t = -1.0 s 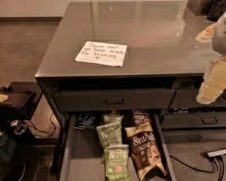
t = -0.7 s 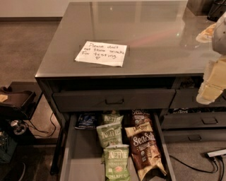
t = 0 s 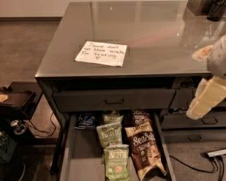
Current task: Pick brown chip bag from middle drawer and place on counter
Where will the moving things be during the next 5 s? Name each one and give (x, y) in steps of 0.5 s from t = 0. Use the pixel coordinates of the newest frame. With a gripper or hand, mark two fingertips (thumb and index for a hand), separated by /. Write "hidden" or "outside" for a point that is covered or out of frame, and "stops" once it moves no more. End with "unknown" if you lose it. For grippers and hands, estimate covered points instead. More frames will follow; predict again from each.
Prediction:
robot gripper: (193, 57)/(191, 116) (179, 82)/(172, 136) (166, 105)/(155, 152) (154, 123)/(142, 166) (151, 130)/(140, 171) (151, 132)/(140, 172) (150, 134)/(139, 170) (149, 135)/(137, 168) (149, 137)/(138, 167) (149, 135)/(138, 163) (148, 132)/(138, 159)
human hand: outside outside (6, 173)/(19, 164) (5, 178)/(8, 162) outside outside outside outside outside outside outside

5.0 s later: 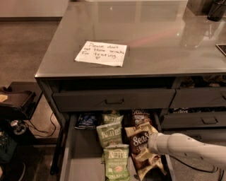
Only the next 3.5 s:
brown chip bag: (145, 150) (145, 150) (145, 149) (145, 149) (143, 150) (141, 150) (139, 147) (138, 144)
robot gripper: (148, 132)/(138, 159) (149, 131)/(139, 157) (148, 134)/(140, 153) (145, 138)/(140, 148) (143, 139)/(140, 145) (140, 139)/(139, 142) (139, 136)/(139, 139) (139, 134)/(139, 137)

